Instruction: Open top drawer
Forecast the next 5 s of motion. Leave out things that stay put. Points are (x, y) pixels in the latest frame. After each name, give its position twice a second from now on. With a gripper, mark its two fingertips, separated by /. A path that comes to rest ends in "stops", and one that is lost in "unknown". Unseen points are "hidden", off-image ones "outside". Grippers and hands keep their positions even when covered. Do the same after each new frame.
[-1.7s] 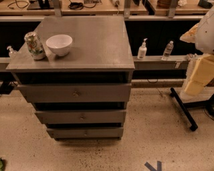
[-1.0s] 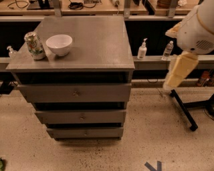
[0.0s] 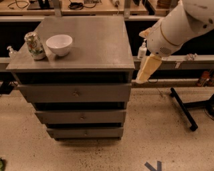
robot gripper: (139, 34)/(139, 82) (121, 56)/(126, 104) (117, 64)/(122, 113) (107, 72)/(114, 117) (103, 76)/(111, 120) (101, 79)/(110, 121) (100, 81)/(109, 122) (98, 78)/(105, 116) (93, 78)/(100, 113) (86, 81)/(92, 111) (85, 79)/(91, 107)

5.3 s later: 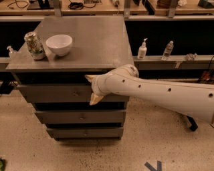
gray drawer with knob: (75, 90) (75, 90) (75, 90) (75, 90) (75, 90) (75, 92) (74, 96) (73, 98) (73, 100) stops
robot gripper: (85, 75)/(91, 105) (87, 73)/(93, 102) (85, 77)/(92, 102) (83, 81)/(90, 103) (82, 82)/(89, 104) (81, 86)/(88, 107) (79, 95)/(86, 115) (80, 98)/(87, 118) (80, 102)/(89, 126) (82, 104)/(92, 130) (87, 99)/(97, 131)

